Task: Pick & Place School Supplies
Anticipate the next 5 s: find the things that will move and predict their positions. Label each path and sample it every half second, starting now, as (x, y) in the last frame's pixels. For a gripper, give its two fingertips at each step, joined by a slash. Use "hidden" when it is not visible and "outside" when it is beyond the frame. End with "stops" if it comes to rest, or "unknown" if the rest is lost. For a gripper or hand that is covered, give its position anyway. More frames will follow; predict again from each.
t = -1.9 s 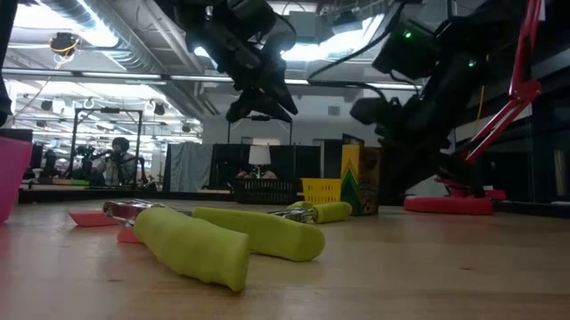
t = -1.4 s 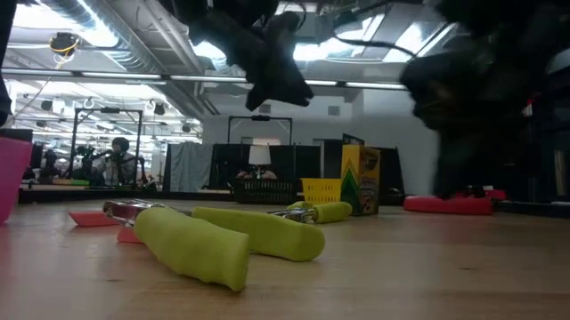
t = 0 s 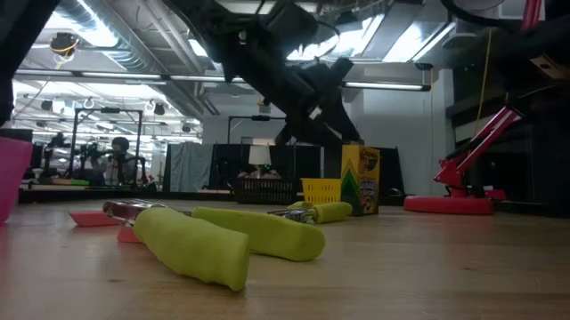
yellow crayon box: (361, 179) (314, 146) (268, 114) hidden hidden hidden hidden hidden hidden hidden hidden
robot's left gripper: (347, 148)/(358, 139) (357, 144)/(357, 144) (304, 105)/(304, 105) (161, 34)/(161, 34) outside outside outside outside outside outside outside
robot's right gripper: (556, 196)/(563, 200) (568, 194)/outside (545, 183)/(553, 188) (531, 174)/(539, 179) (531, 167)/(538, 174) (529, 160)/(537, 167) (540, 151)/(548, 158) (558, 133)/(567, 142) (546, 127)/(554, 135) (541, 123)/(550, 132) (546, 126)/(555, 134)

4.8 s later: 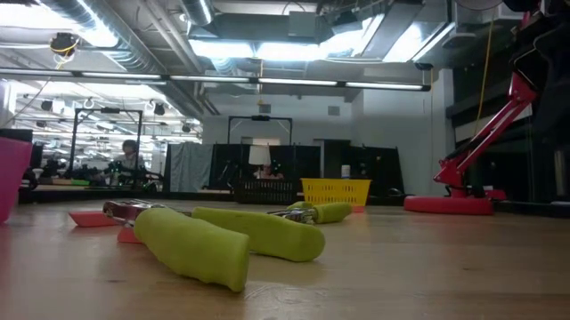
green-handled can opener: (312, 212) (312, 212) (312, 212) (312, 212) (312, 212) (312, 212) (312, 212) (317, 184) (323, 156) (327, 118) (301, 129)
robot's left gripper: outside outside outside (125, 86)/(128, 77) (203, 132)/(211, 122) (268, 167)/(276, 160) (302, 186)/(315, 178) (290, 225)/(304, 221) (310, 197)/(313, 196) (330, 104)/(331, 101) (287, 131)/(288, 131)
robot's right gripper: (542, 125)/(551, 133) (549, 128)/(558, 136) (538, 125)/(547, 133) (441, 59)/(445, 67) (370, 57)/(375, 67) (423, 22)/(433, 39) outside/(480, 13) outside/(481, 6) outside/(456, 14) (416, 18)/(424, 35) (405, 24)/(413, 40)

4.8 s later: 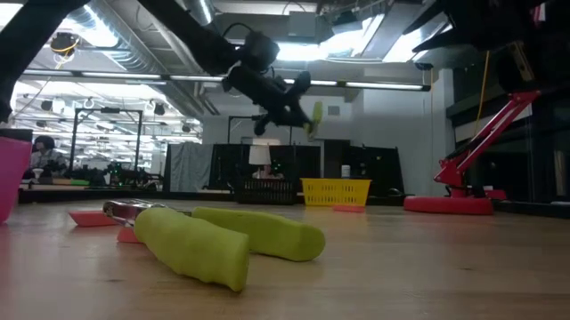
green-handled can opener: (313, 122) (283, 141) (265, 159) (265, 173) (265, 178) (266, 177) (268, 174) (268, 174) (268, 175) (265, 176) (253, 182)
black plastic basket: (265, 191) (265, 191) (263, 191) (261, 187) (265, 181) (267, 183) (265, 189) (260, 189) (262, 187) (267, 188) (249, 189)
robot's left gripper: (306, 126)/(307, 124) (275, 139)/(276, 140) (278, 156)/(279, 157) (277, 157)/(279, 160) (273, 165)/(274, 168) (281, 170)/(282, 172) (264, 193)/(264, 194) (250, 195)/(250, 195) (255, 192)/(255, 192) (262, 185)/(262, 185) (219, 192)/(219, 192)
robot's right gripper: (406, 26)/(414, 41) (402, 25)/(410, 40) (401, 25)/(409, 40) (397, 22)/(404, 36) (395, 21)/(403, 36) (395, 25)/(402, 39) (397, 30)/(404, 45) (396, 34)/(402, 45) (395, 35)/(400, 45) (397, 39)/(401, 48) (397, 41)/(402, 50)

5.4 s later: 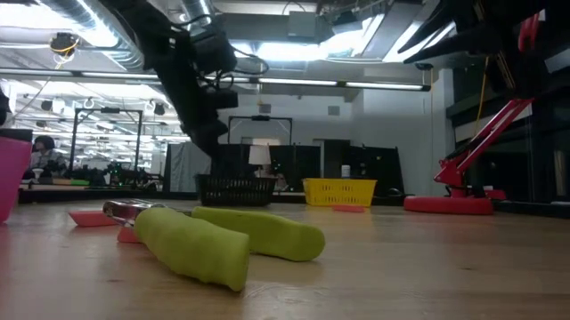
green-handled can opener: (243, 188) (250, 184) (248, 183) (248, 190) (246, 191) (244, 191) (248, 191) (253, 191) stops
black plastic basket: (235, 190) (239, 192) (244, 185) (247, 191) (244, 191) (241, 191) (247, 191) (253, 191) stops
robot's left gripper: (219, 160)/(219, 160) (220, 179)/(220, 179) (219, 184)/(219, 184) (223, 176)/(223, 176) (222, 177)/(222, 177) (224, 177)/(224, 177) (235, 183)/(235, 183) (253, 177)/(253, 177) (258, 172)/(258, 172) (128, 95)/(127, 95) (180, 151)/(157, 145)
robot's right gripper: (399, 46)/(404, 55) (399, 46)/(404, 55) (400, 46)/(404, 55) (400, 47)/(405, 56) (401, 48)/(405, 57) (401, 50)/(406, 59) (402, 50)/(407, 59) (404, 54)/(409, 63) (404, 54)/(409, 62) (421, 39)/(426, 49) (430, 25)/(435, 36)

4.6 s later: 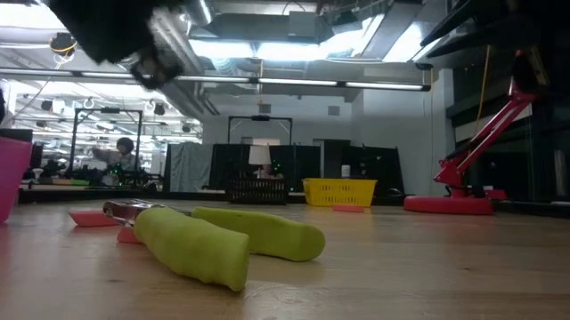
green-handled can opener: (214, 238) (214, 238) (214, 238) (214, 238) (226, 220) (245, 190) (288, 129) (293, 116) (272, 155) (266, 168) (265, 172)
robot's left gripper: (102, 61)/(100, 60) (171, 167)/(142, 158) (161, 164)/(110, 152) (175, 213)/(126, 212) (177, 216)/(147, 215) (193, 191)/(172, 191) (262, 125)/(258, 122) (275, 116)/(278, 115) (253, 155)/(255, 156) (244, 171)/(247, 172) (244, 156)/(249, 157)
robot's right gripper: (424, 37)/(429, 47) (436, 18)/(441, 30) (442, 22)/(447, 34) (447, 21)/(452, 33) (455, 23)/(461, 35) (455, 22)/(460, 34) (445, 23)/(450, 34) (428, 31)/(433, 42) (414, 34)/(419, 44) (410, 29)/(414, 39) (410, 28)/(414, 38)

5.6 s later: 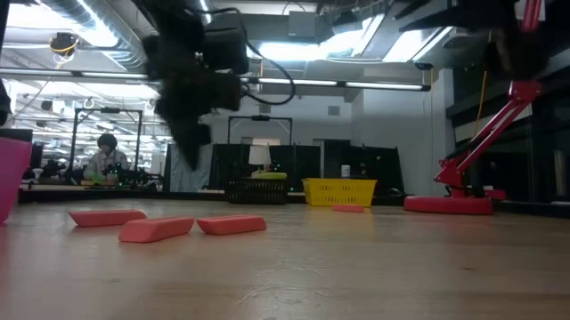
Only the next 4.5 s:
pink eraser: (108, 218) (108, 218) (108, 218) (108, 218) (108, 218) (109, 217) (144, 209) (229, 183) (297, 149) (328, 143)
robot's left gripper: (193, 170)/(190, 161) (117, 176)/(108, 163) (114, 182)/(118, 172) (123, 185)/(129, 179) (99, 216)/(104, 215) (92, 228)/(101, 229) (123, 214)/(128, 213) (225, 193)/(232, 188) (291, 146)/(295, 141) (330, 149)/(335, 145)
robot's right gripper: (395, 12)/(399, 23) (383, 1)/(386, 12) outside/(385, 10) outside/(388, 6) outside/(388, 5) outside/(388, 5) outside/(385, 8) outside/(382, 9) (376, 1)/(379, 12) (368, 3)/(371, 13)

